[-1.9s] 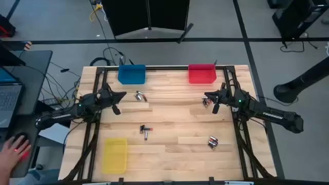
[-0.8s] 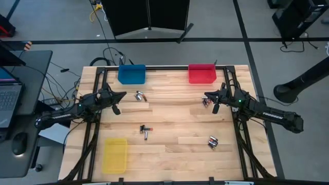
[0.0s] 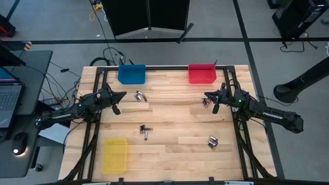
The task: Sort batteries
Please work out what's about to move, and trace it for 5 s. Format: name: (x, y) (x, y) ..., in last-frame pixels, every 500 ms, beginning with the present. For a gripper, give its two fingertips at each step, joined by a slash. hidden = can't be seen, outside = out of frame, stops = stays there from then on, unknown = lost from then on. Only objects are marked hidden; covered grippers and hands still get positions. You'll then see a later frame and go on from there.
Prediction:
robot's left gripper: (127, 93)/(127, 93) (127, 93)/(127, 93) (129, 97)/(129, 97) (137, 100)/(137, 100) (141, 111)/(141, 111) (149, 105)/(149, 105) (143, 100)/(143, 100) (146, 97)/(145, 99) stops

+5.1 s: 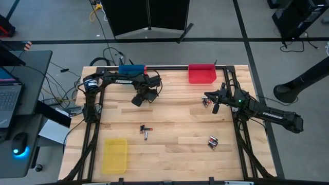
black and copper battery: (144, 98) hidden hidden (182, 96) (187, 95) (189, 95) (192, 95) (193, 92) (191, 87) hidden hidden
robot's left gripper: (145, 95)/(143, 98) (149, 99)/(149, 100) (179, 99)/(179, 100) (181, 96)/(181, 97) (191, 95)/(191, 96) (194, 96)/(194, 97) (194, 97)/(194, 98) (194, 98)/(194, 99) (189, 93)/(188, 96) (169, 90)/(169, 94) (160, 92)/(160, 96)
robot's right gripper: (204, 94)/(205, 93) (204, 94)/(205, 93) (204, 94)/(205, 93) (207, 88)/(207, 87) (201, 95)/(201, 94) (196, 95)/(197, 91) (192, 94)/(193, 90) (191, 93)/(191, 92) (191, 80)/(192, 78) (194, 70)/(195, 69) (197, 72)/(198, 71)

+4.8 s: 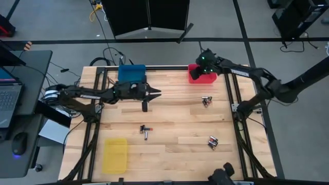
slim silver battery: (205, 98) (205, 98) (205, 98) (205, 98) (205, 98) hidden hidden hidden hidden (179, 96) (176, 101)
robot's left gripper: (161, 91)/(161, 95) (160, 93)/(160, 96) (160, 94)/(160, 97) (159, 95)/(160, 98) (159, 96)/(160, 98) (159, 97)/(159, 99) (158, 98)/(159, 100) (159, 98)/(159, 100) (159, 97)/(159, 99) (166, 99)/(166, 100) (172, 102)/(171, 107)
robot's right gripper: (196, 71)/(197, 71) (198, 73)/(200, 73) (198, 73)/(202, 71) (199, 76)/(200, 76) (199, 93)/(199, 93) (200, 93)/(201, 92) (202, 97)/(203, 94) (203, 99)/(203, 96) (198, 96)/(199, 94) (177, 96)/(177, 94) (174, 102)/(174, 100)

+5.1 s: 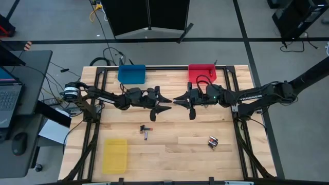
slim silver battery: (175, 102) (174, 103) (174, 104) (171, 98) hidden hidden hidden hidden hidden hidden (142, 77)
robot's left gripper: (172, 102)/(171, 108) (175, 103)/(174, 109) (179, 106)/(178, 109) (175, 102)/(175, 103) (151, 79)/(152, 81) (136, 71)/(137, 72) (135, 76)/(136, 77) (141, 74)/(142, 75) (140, 78)/(142, 78) (140, 77)/(142, 78) (141, 73)/(144, 75)
robot's right gripper: (174, 102)/(174, 100) (174, 103)/(174, 101) (174, 103)/(174, 101) (176, 98)/(176, 90) (182, 92)/(182, 90) (179, 94)/(179, 94) stops

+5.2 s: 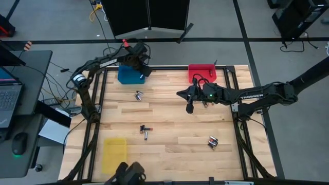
silver battery with black end: (146, 136) (146, 136) (146, 136) (146, 136) (146, 136) (149, 137) (153, 138) (158, 139) (164, 141) (171, 143) (178, 144)
robot's left gripper: (142, 70)/(145, 72) (155, 85)/(157, 88) (151, 116)/(152, 118) (139, 126)/(141, 127) (137, 127)/(141, 128) (137, 127)/(141, 128) (141, 129)/(145, 131) (139, 128)/(143, 130) (137, 124)/(138, 125) (136, 132)/(137, 133) (116, 148)/(117, 149)
robot's right gripper: (177, 94)/(177, 93) (178, 102)/(178, 102) (182, 111)/(182, 111) stops

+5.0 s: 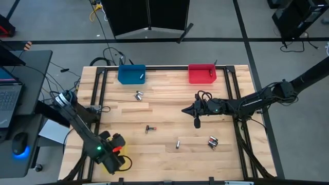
silver battery with black end: (178, 144) (186, 147) (194, 149) (202, 151) (210, 153) (218, 155) (226, 158) (233, 159) (239, 161) stops
robot's left gripper: (116, 148)/(117, 149) (120, 144)/(121, 145) (124, 142)/(125, 144) (120, 139)/(121, 144) (153, 131)/(153, 131) (167, 116)/(167, 116) (168, 114)/(168, 114) (168, 114)/(168, 114) (169, 113)/(169, 113) stops
robot's right gripper: (182, 111)/(182, 111) (180, 111)/(181, 110) (179, 110)/(179, 110) (179, 111)/(179, 110) (178, 110)/(178, 110) (179, 104)/(179, 103) stops

